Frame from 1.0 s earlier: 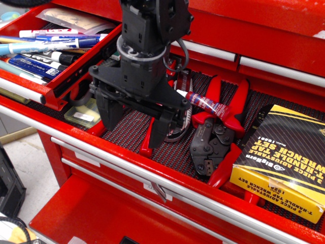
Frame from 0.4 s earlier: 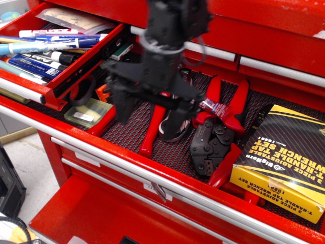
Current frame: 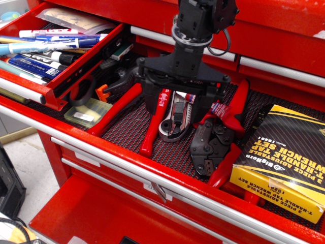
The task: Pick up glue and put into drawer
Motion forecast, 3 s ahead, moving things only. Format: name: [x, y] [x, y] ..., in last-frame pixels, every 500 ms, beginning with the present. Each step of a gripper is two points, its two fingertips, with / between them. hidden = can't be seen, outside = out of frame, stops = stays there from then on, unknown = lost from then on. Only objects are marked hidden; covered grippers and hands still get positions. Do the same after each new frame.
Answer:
red glue tube with white tip: [205, 103] [205, 103] [205, 103] [204, 104] [204, 101] [166, 81] [99, 46]
wide red tool drawer: [170, 135] [170, 135] [170, 135] [171, 134] [176, 127] stops
black robot gripper: [152, 112]/[197, 122] [187, 113]/[221, 105] [202, 110]/[234, 97] [196, 120]/[226, 104] [203, 114]/[216, 102] [165, 93]/[176, 87] [94, 55]/[109, 54]

